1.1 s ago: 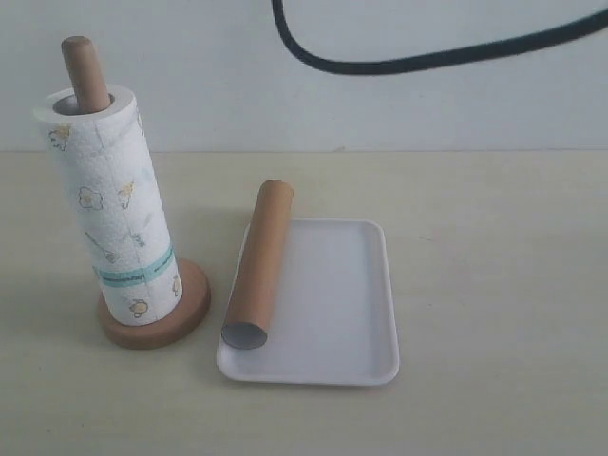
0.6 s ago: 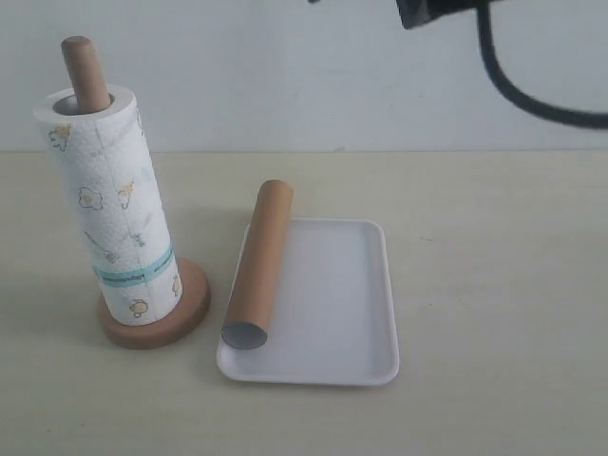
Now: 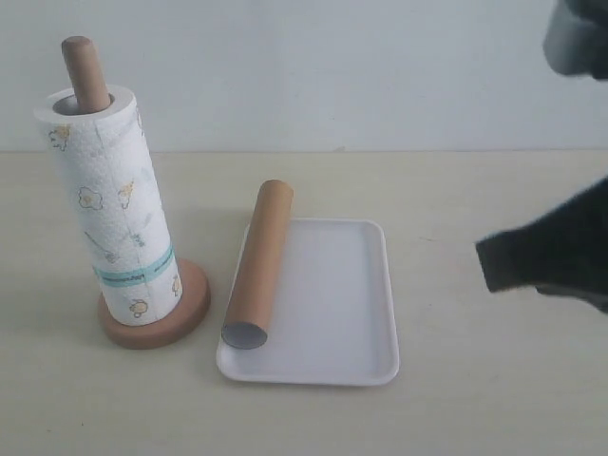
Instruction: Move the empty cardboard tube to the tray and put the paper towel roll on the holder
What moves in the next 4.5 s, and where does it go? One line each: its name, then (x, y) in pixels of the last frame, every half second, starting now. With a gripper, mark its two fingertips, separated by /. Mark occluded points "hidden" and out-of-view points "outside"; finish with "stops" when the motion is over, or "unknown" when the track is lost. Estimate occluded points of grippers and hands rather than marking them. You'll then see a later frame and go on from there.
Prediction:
robot's right gripper: (541, 276)/(546, 275) (606, 378)/outside (513, 355)/(517, 354) outside outside outside outside outside stops

